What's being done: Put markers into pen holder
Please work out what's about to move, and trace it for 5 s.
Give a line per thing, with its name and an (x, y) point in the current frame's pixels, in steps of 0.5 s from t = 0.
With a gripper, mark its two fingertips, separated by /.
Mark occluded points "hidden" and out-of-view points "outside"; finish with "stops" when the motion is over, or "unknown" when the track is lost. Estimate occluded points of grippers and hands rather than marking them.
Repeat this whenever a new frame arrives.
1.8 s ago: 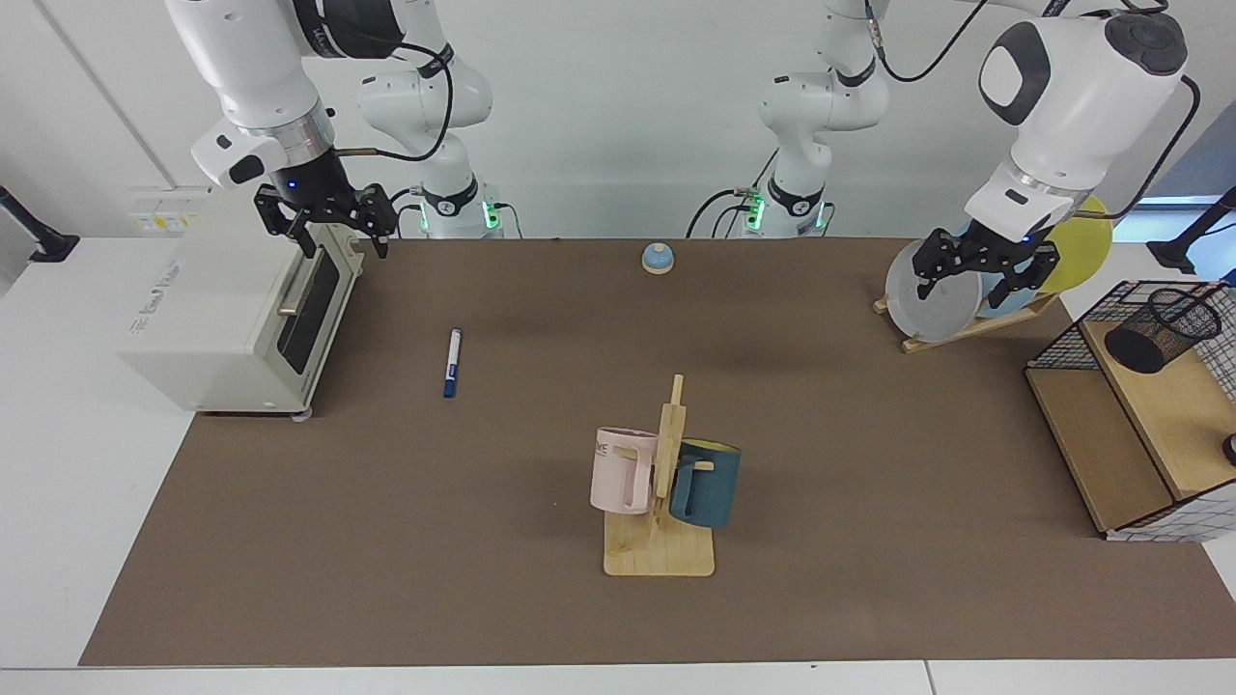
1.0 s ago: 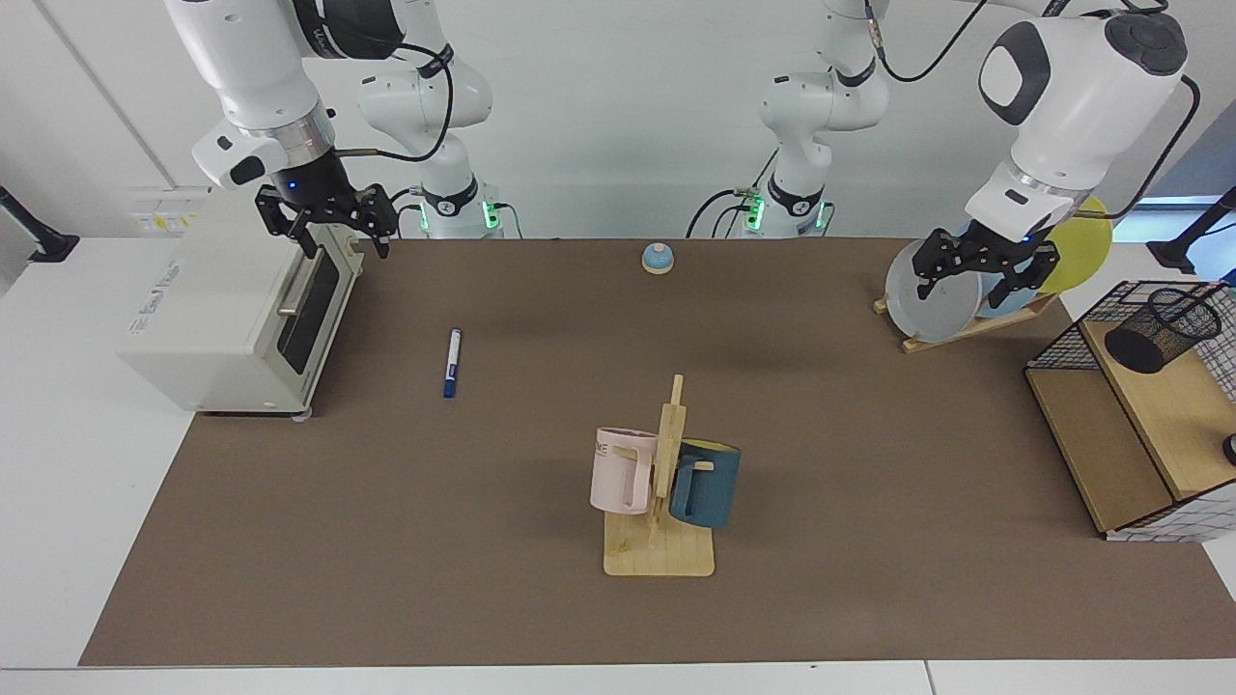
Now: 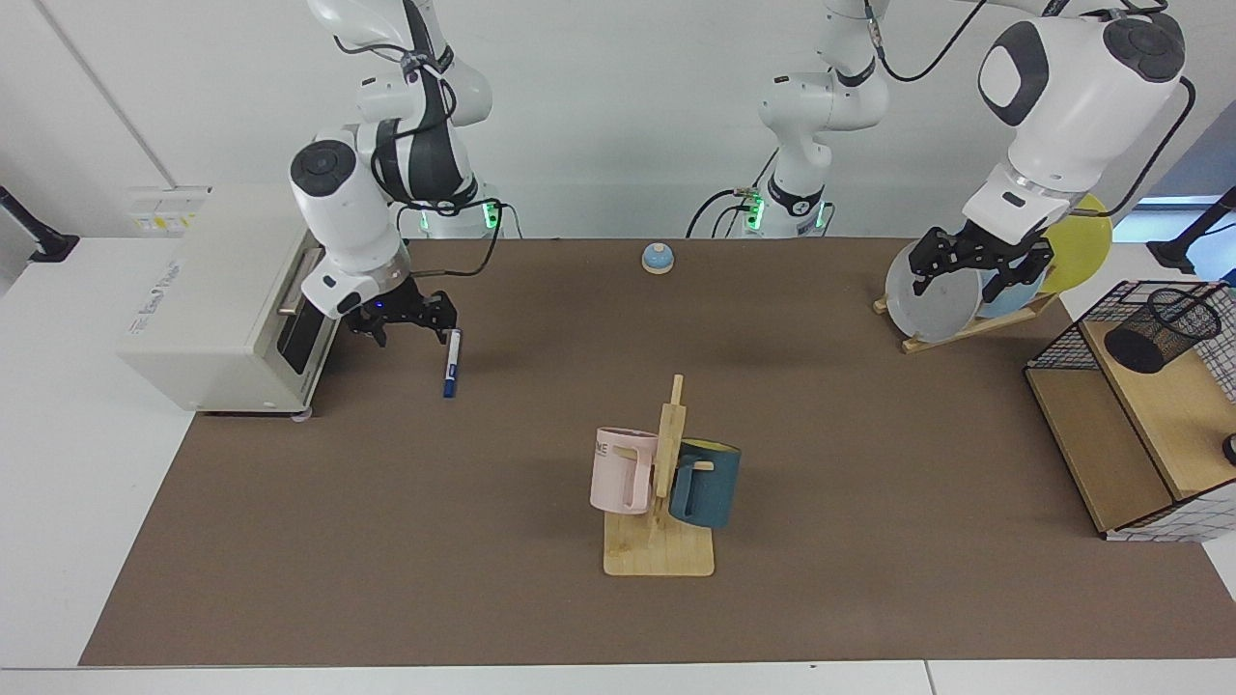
blue and white marker: (452, 363) (452, 363) (452, 363) (452, 363) (454, 361) (545, 344) (613, 327) (678, 318) (717, 305) stops
robot's left gripper: (920, 292)/(985, 298) (916, 291)/(982, 297) (884, 288)/(950, 299) (878, 280)/(942, 302) (877, 276)/(936, 311) (869, 277)/(911, 322) (826, 272)/(849, 321) (762, 261)/(773, 309) (748, 269)/(756, 311) (742, 289)/(744, 302) (743, 293)/(744, 301)
robot's right gripper: (388, 343)/(443, 341) (425, 363)/(475, 362) (426, 370)/(475, 371) (439, 374)/(466, 374) (449, 373)/(457, 374) (540, 351)/(546, 355) (607, 333)/(611, 340) (670, 325)/(672, 333) (704, 313)/(705, 321) stops

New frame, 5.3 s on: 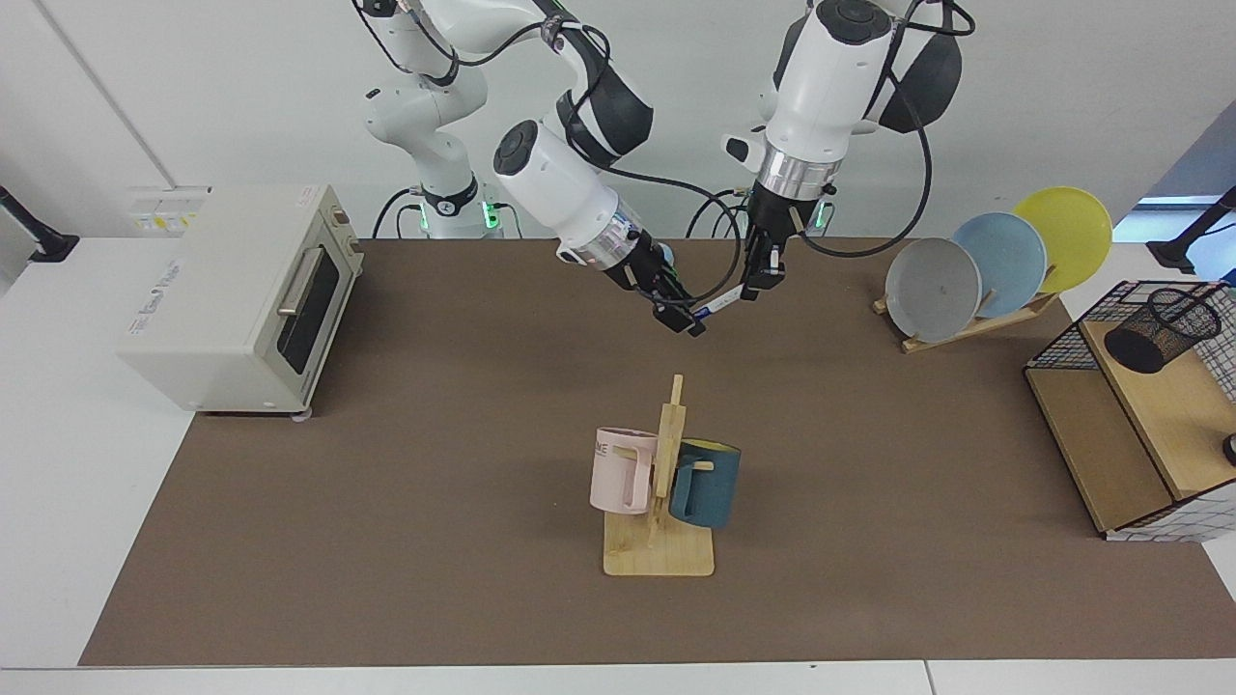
blue and white marker: (717, 305) (806, 311) (936, 316) (1074, 296) (1188, 291) (1220, 298) (1212, 301) (1192, 307) (1175, 313) (1165, 319) (1163, 320)
robot's left gripper: (745, 290)/(746, 298) (834, 294)/(838, 304) (966, 292)/(972, 301) (1103, 263)/(1110, 273) outside outside outside outside (1219, 276)/(1226, 289) (1209, 244)/outside (1099, 275)/(1146, 323)
robot's right gripper: (692, 307)/(700, 331) (592, 308)/(631, 335) (477, 324)/(531, 339) (368, 324)/(431, 322) (339, 285)/(403, 284) (335, 281)/(399, 280) stops

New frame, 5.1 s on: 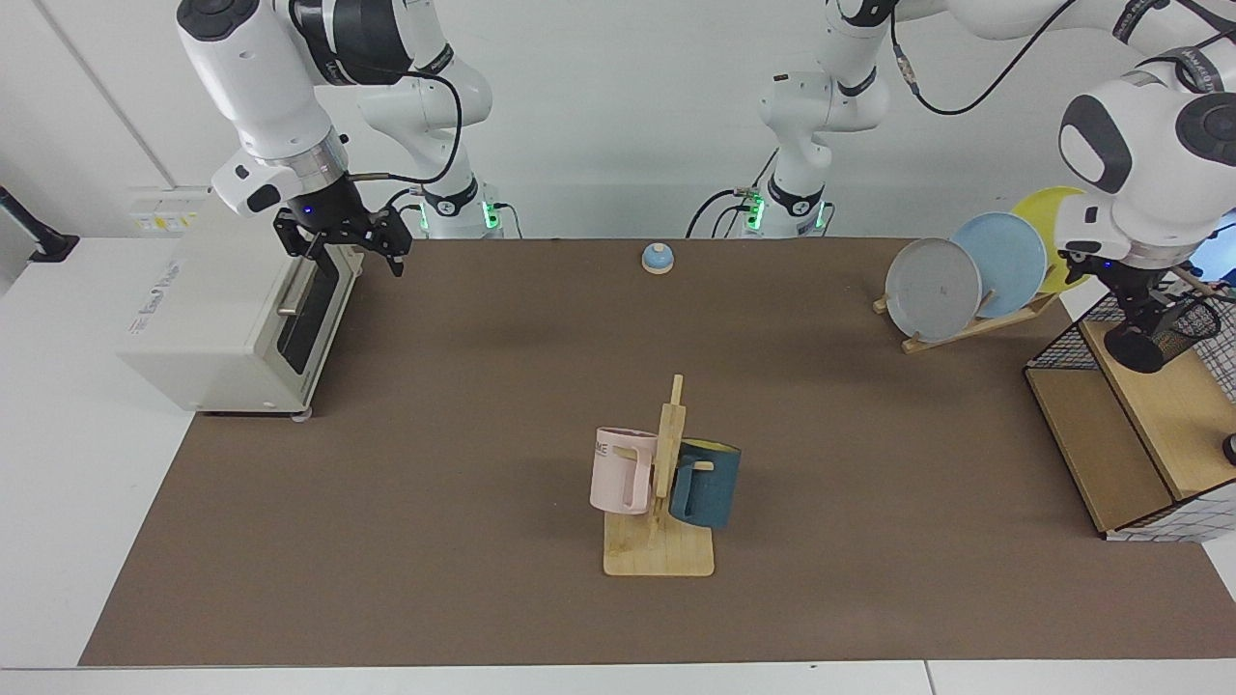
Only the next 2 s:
robot's left gripper: (1079, 283)/(1129, 330) (931, 311)/(986, 350) (882, 327)/(947, 347) (912, 330)/(977, 341) (913, 286)/(980, 293)

